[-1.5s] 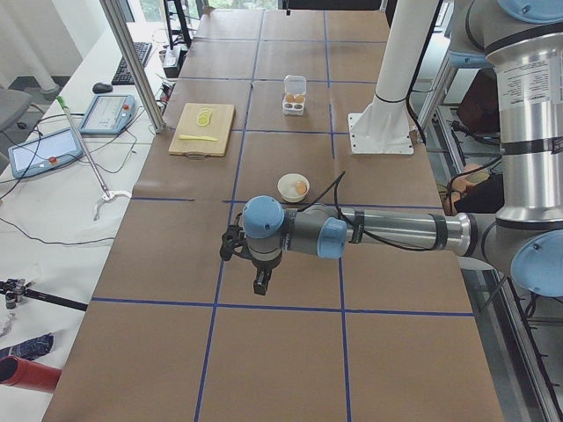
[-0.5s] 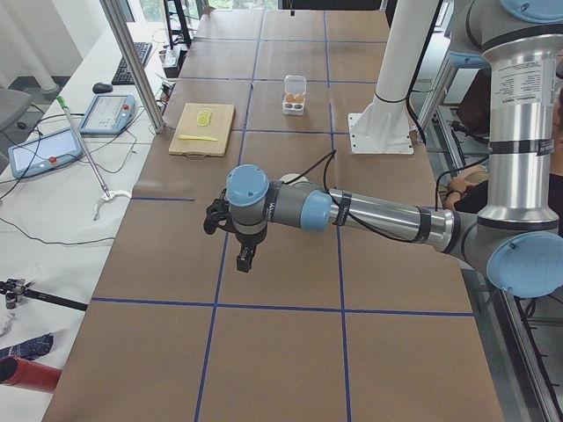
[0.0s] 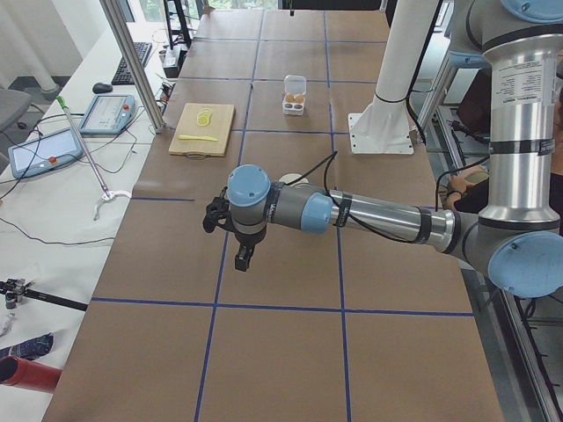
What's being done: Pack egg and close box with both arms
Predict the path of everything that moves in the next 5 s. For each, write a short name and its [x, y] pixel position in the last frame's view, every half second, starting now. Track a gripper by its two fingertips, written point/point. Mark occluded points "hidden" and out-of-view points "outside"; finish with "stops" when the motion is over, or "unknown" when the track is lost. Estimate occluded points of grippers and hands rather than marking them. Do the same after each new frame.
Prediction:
robot's left gripper: [246, 266]/[257, 237] [241, 259]/[254, 231] [245, 230]/[264, 210] [259, 205]/[280, 191] [279, 184]/[299, 174] [291, 187]/[308, 178] [292, 188]/[307, 181] stops

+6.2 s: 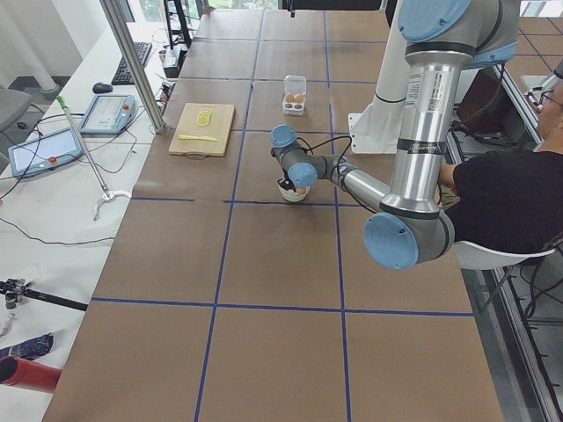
brown egg: [301, 187] [296, 170] [292, 153] [293, 131] [299, 108] [299, 105] [299, 102] stops
robot's left gripper: [295, 191]/[305, 186] [289, 181]/[299, 176] [285, 160]/[293, 153] [290, 131]/[295, 123] [296, 112]/[299, 104] [298, 107]/[300, 99] [299, 105]/[300, 97] [299, 106]/[299, 98] [298, 109]/[299, 95] [295, 106]/[296, 90] [290, 110]/[291, 93]
robot's right gripper: [293, 20]/[290, 14] [293, 20]/[290, 14] [293, 20]/[290, 14] [293, 20]/[290, 14] [293, 20]/[290, 14] [294, 20]/[290, 15] [294, 20]/[291, 15] [294, 20]/[291, 15] [294, 20]/[291, 15] [294, 23]/[291, 18] [290, 40]/[289, 36]

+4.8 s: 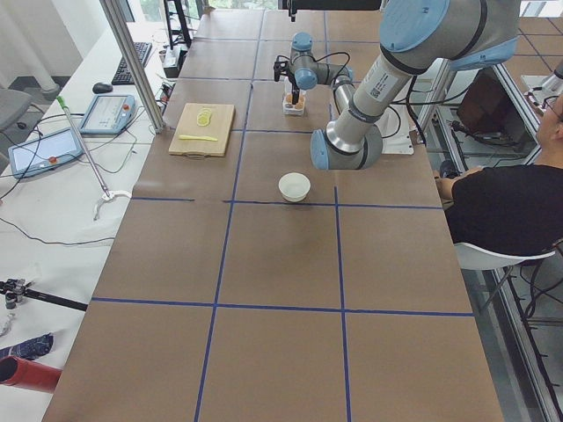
robot's left gripper: [292, 106]/[292, 90] [286, 115]/[287, 98] [282, 119]/[284, 101] [275, 125]/[277, 106] [271, 149]/[276, 130] [265, 180]/[274, 161] [253, 249]/[269, 226] [261, 300]/[273, 269] [279, 296]/[281, 264] stops
robot's right gripper: [291, 31]/[289, 26] [290, 62]/[291, 57] [289, 89]/[292, 84] [288, 78]/[293, 74] [277, 45]/[285, 43] [280, 22]/[284, 18] [282, 7]/[283, 2] [291, 4]/outside [295, 3]/outside [296, 6]/[295, 1] [296, 8]/[295, 2]

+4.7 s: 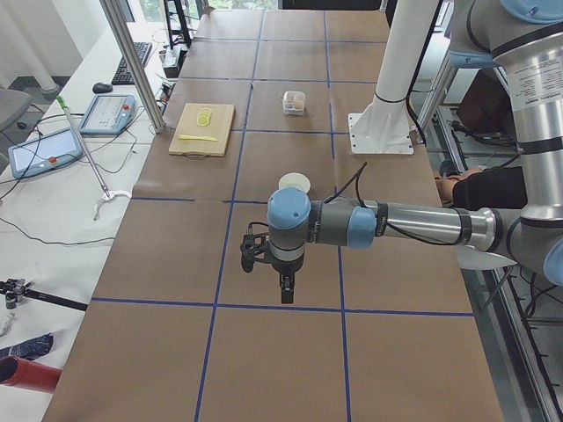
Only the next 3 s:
robot's left gripper: [286, 299]/[287, 268] [277, 294]/[279, 264] [263, 288]/[266, 258] [266, 289]/[268, 259] stops

